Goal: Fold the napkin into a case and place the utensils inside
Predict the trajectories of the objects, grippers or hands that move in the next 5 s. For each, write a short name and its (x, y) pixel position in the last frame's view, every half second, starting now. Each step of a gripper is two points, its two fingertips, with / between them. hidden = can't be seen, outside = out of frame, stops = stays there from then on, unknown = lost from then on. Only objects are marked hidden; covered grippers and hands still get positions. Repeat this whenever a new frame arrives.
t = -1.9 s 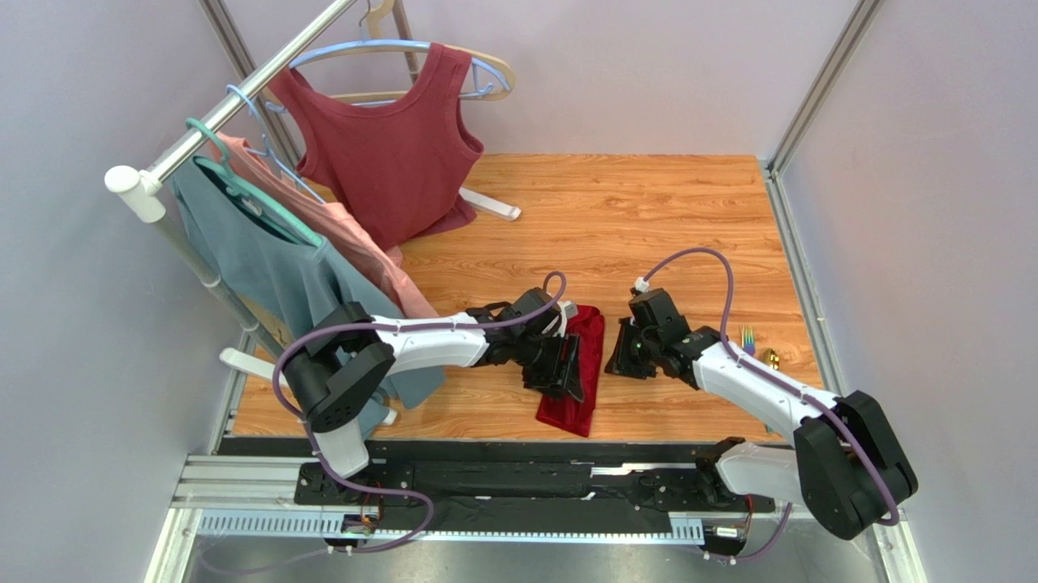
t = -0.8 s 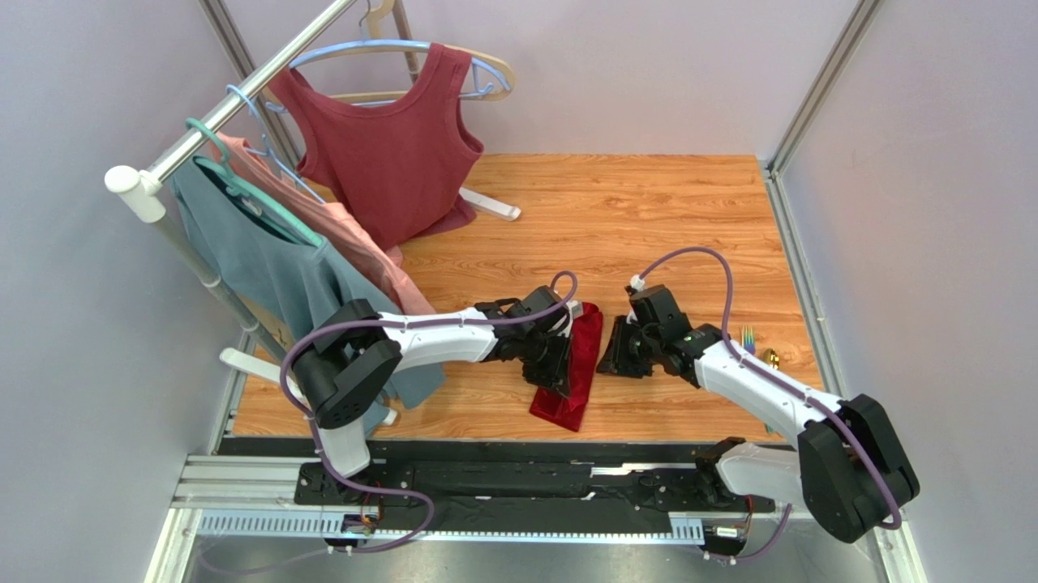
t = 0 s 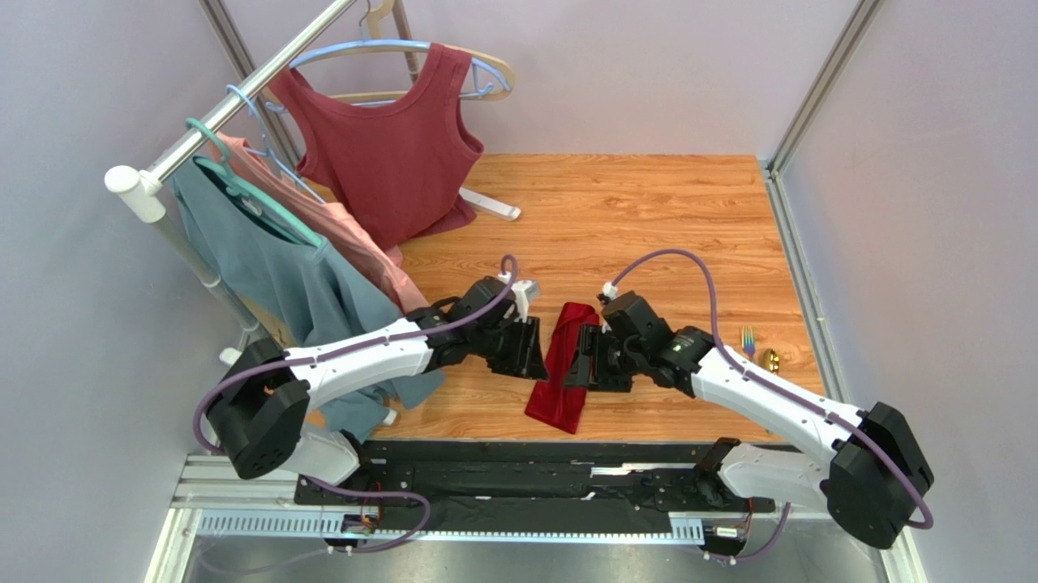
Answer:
robot's left gripper: (535, 374)/(546, 376) (526, 391)/(539, 391) (547, 402)/(553, 402) (544, 404)/(551, 404) (544, 407)/(550, 407) (547, 409)/(552, 409) (555, 413)/(555, 413) (558, 413)/(558, 413) (549, 412)/(552, 411) (565, 332)/(565, 332) (563, 342)/(563, 342)
robot's right gripper: (565, 385)/(587, 388) (560, 404)/(577, 404) (561, 411)/(583, 408) (572, 416)/(589, 412) (572, 415)/(584, 413) (569, 415)/(582, 412) (580, 410)/(580, 410) (562, 401)/(562, 401) (559, 405)/(559, 405) (548, 403)/(548, 403) (550, 402)/(550, 402)

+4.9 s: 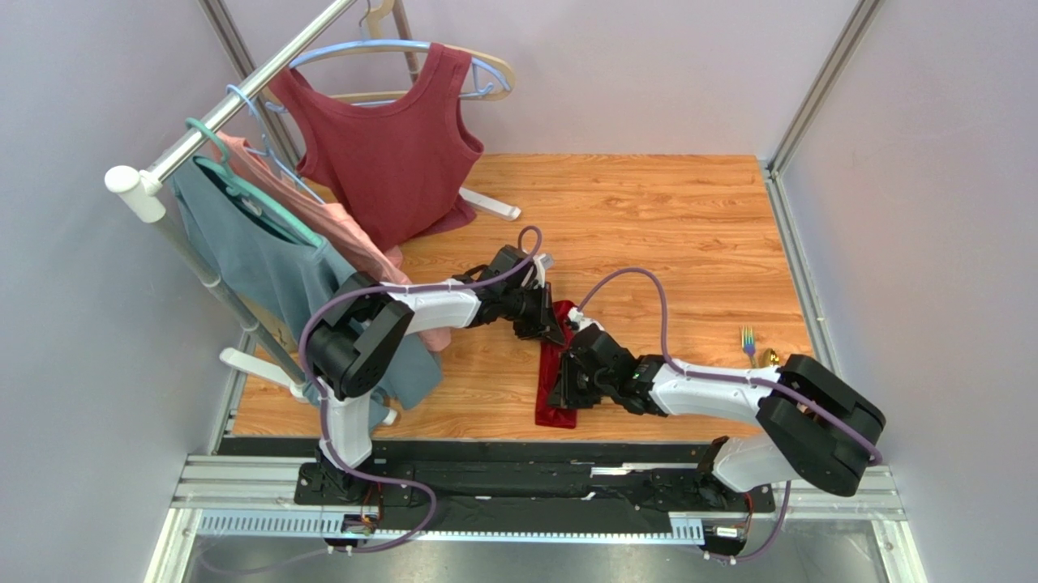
robot's left gripper: (564, 342)/(564, 342) (562, 340)/(562, 340) (559, 338)/(559, 338) (535, 325)/(565, 325) (528, 351)/(561, 351) (538, 350)/(561, 348) (551, 350)/(562, 349) (551, 349)/(551, 349) (535, 353)/(553, 355) (540, 355)/(563, 358) (552, 355)/(554, 356)
robot's right gripper: (550, 402)/(550, 402) (551, 407)/(551, 407) (552, 404)/(563, 405) (577, 380)/(590, 384) (601, 366)/(615, 369) (602, 374)/(615, 377) stops

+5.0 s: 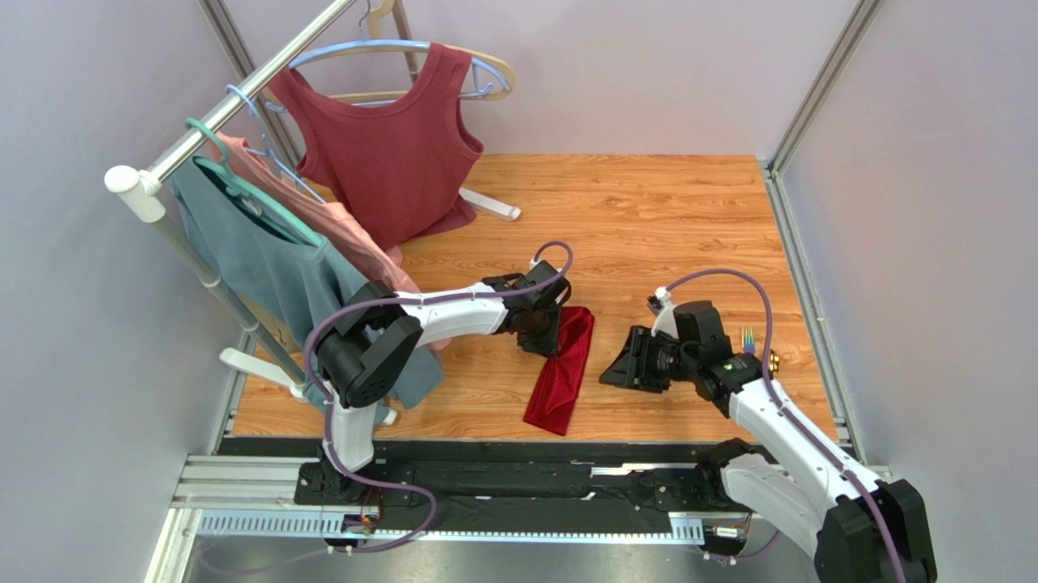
dark red napkin: (561, 369) (537, 353) (499, 299) (511, 310) (520, 324) (522, 332) (557, 328) (600, 322) (598, 313) (598, 306) (610, 293)
robot's left gripper: (551, 356)/(556, 356) (532, 333)/(532, 333) (504, 283)/(504, 283) (522, 298)/(523, 300) (534, 328)/(548, 342) (515, 329)/(515, 329) (527, 370)/(527, 370) (651, 322)/(663, 323) (557, 320)/(568, 323) (532, 341)/(542, 346) (534, 359)/(543, 366)
robot's right gripper: (601, 380)/(613, 383) (602, 381)/(614, 384) (604, 380)/(616, 382) (608, 378)/(620, 381) (633, 371)/(646, 378) (627, 368)/(640, 373) (632, 361)/(646, 367) (656, 343)/(671, 350) (600, 377)/(607, 379) (625, 337)/(635, 341) (719, 318)/(742, 337)

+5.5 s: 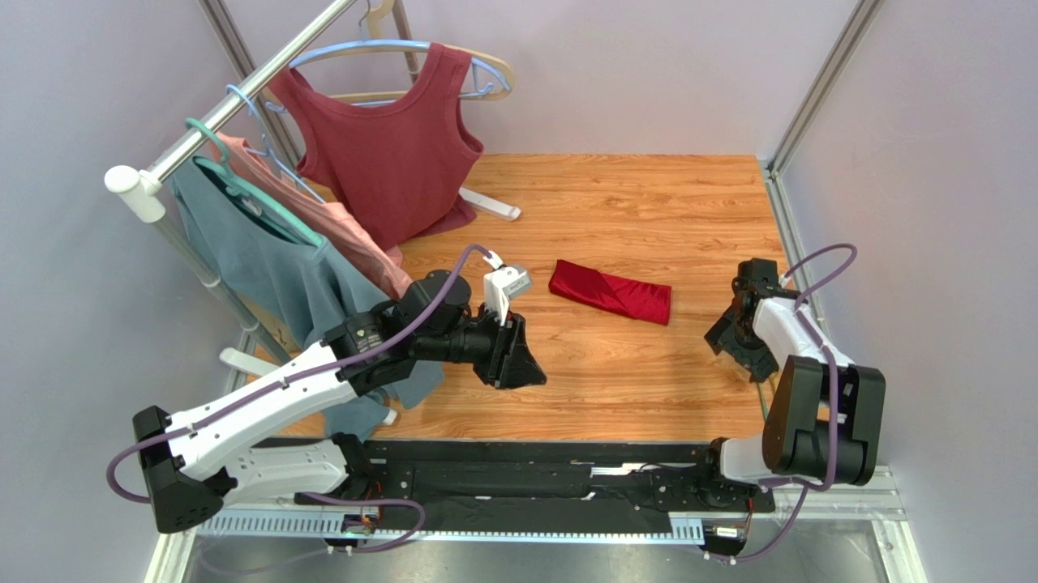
iridescent fork: (757, 376) (757, 376) (741, 373) (714, 354) (701, 352) (673, 344) (634, 306) (632, 303) (620, 298) (604, 288) (607, 301)
robot's left gripper: (538, 372)/(546, 379) (548, 379)/(556, 385) (553, 378)/(560, 384) (583, 349)/(602, 361) (652, 332)/(674, 348) (678, 360)/(680, 363) (627, 334)/(627, 334) (620, 331)/(620, 331) (605, 321)/(605, 321) (595, 319)/(595, 319) (598, 328)/(598, 328)
robot's right gripper: (721, 355)/(752, 378) (736, 352)/(766, 376) (732, 352)/(741, 359) (725, 343)/(725, 343) (711, 343)/(711, 343) (697, 332)/(697, 332) (678, 291)/(691, 302) (667, 279)/(678, 287) (661, 283)/(672, 289) (652, 277)/(662, 282) (650, 273)/(657, 277)

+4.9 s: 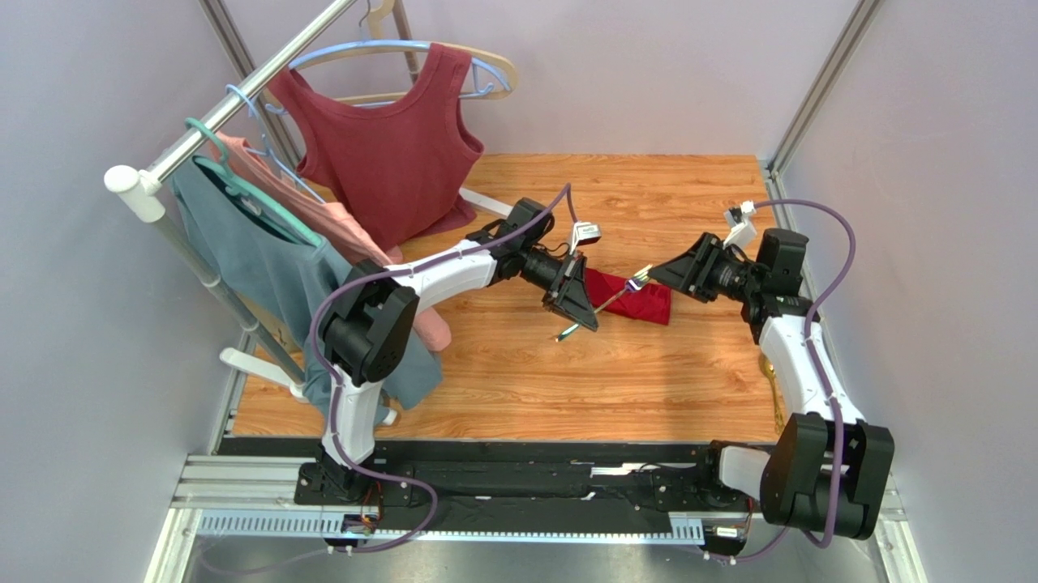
dark red napkin: (610, 293) (610, 293) (610, 293) (610, 293) (610, 293) (610, 293) (610, 294) (610, 295) (605, 300) (597, 308) (596, 311)
iridescent fork: (607, 301) (607, 301) (628, 304) (659, 301) (676, 292) (671, 287) (665, 292) (647, 296) (624, 290) (611, 287) (608, 288)
robot's left gripper: (598, 327)/(598, 327) (598, 329)/(598, 329) (584, 310)/(594, 309) (574, 262)/(574, 262) (571, 261)/(571, 261) (567, 265)/(567, 265) (567, 270)/(567, 270) (568, 270)/(568, 270) (568, 271)/(568, 271) (568, 271)/(568, 271) (568, 282)/(568, 282)
robot's right gripper: (650, 272)/(658, 277) (645, 273)/(648, 274) (655, 279)/(655, 279) (713, 303)/(713, 303) (723, 296)/(723, 296) (716, 288)/(716, 288) (703, 293)/(703, 293) (682, 294)/(682, 294) (658, 283)/(658, 283) (644, 285)/(644, 285) (646, 286)/(646, 286)

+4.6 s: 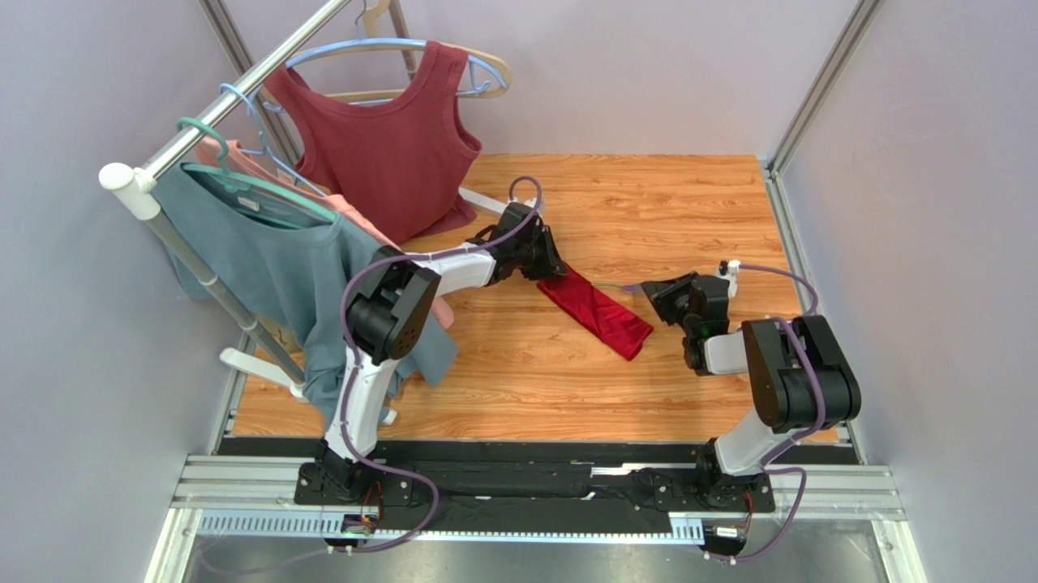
gold spoon: hidden hidden hidden hidden hidden hidden (775, 385) (756, 374) (714, 350) (692, 339) (671, 326)
robot's left gripper: (563, 272)/(566, 271) (580, 311)/(580, 311) (596, 331)/(596, 331) (610, 322)/(610, 322) (611, 324)/(611, 324) (610, 336)/(614, 336) (603, 346)/(614, 348) (600, 349)/(610, 351) (589, 325)/(600, 325) (646, 315)/(666, 322) (656, 344)/(657, 345)
robot's right gripper: (645, 283)/(645, 283) (646, 286)/(646, 286) (649, 291)/(649, 291) (649, 295)/(650, 296) (645, 302)/(654, 316) (716, 332)/(736, 359) (760, 356)/(784, 388) (750, 361)/(767, 381) (729, 339)/(729, 339) (695, 335)/(695, 335) (676, 320)/(676, 320)

